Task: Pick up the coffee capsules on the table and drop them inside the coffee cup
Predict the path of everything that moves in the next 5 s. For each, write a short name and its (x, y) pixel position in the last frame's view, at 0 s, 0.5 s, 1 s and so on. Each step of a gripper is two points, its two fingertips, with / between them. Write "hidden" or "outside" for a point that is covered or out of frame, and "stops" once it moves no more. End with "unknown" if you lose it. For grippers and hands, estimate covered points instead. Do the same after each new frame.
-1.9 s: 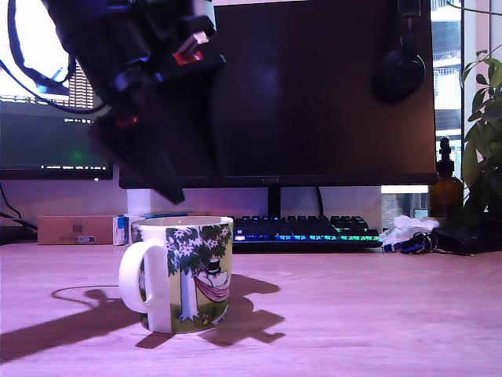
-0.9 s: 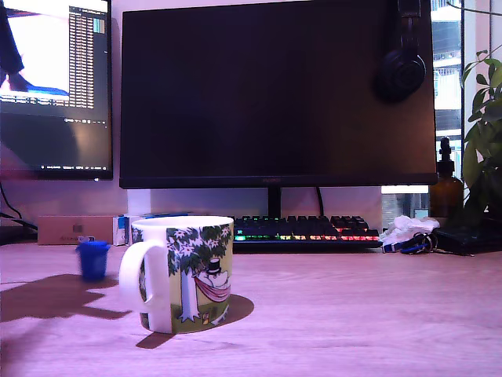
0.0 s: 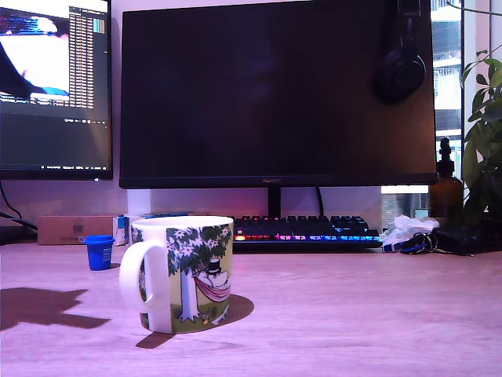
gripper: (25, 100)/(26, 100) (9, 118)/(9, 118) (13, 137)/(13, 137) outside (3, 194)/(4, 194) (11, 220)/(41, 216) (22, 242)/(67, 239) (27, 253)/(70, 251) (24, 262)/(67, 259) (45, 256)/(86, 253) (66, 258)/(105, 256)

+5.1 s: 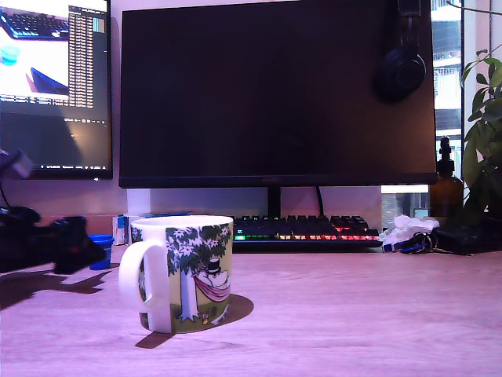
blue coffee capsule: (99, 252) (99, 252) (99, 252) (97, 227) (96, 197) (94, 166) (74, 126) (103, 106) (131, 96) (160, 125) (175, 149)
gripper: (71, 261)/(110, 258) (99, 259)/(134, 259) (104, 264)/(126, 264) (109, 263)/(122, 264) (118, 251)/(130, 250) (105, 181)/(117, 179) (86, 143)/(98, 139) (108, 140)/(119, 134) (147, 117)/(157, 110) (174, 131)/(183, 124) (182, 202)/(192, 200)

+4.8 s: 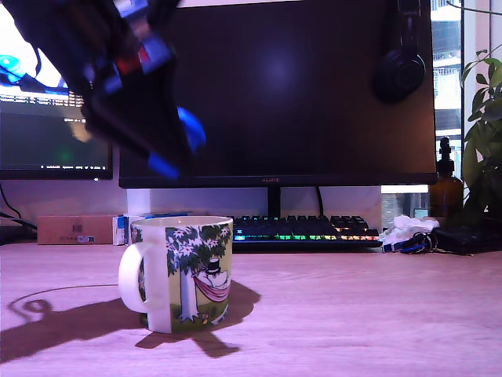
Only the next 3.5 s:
blue coffee capsule: (177, 143) (173, 159) (170, 175) (168, 193) (172, 214) (173, 223) stops
gripper: (185, 180)/(195, 177) (182, 209)/(192, 207) (175, 210)/(186, 210) (173, 211)/(190, 210) (178, 209)/(196, 207) (191, 136)/(192, 136) (101, 137)/(101, 137) (4, 143)/(4, 143)

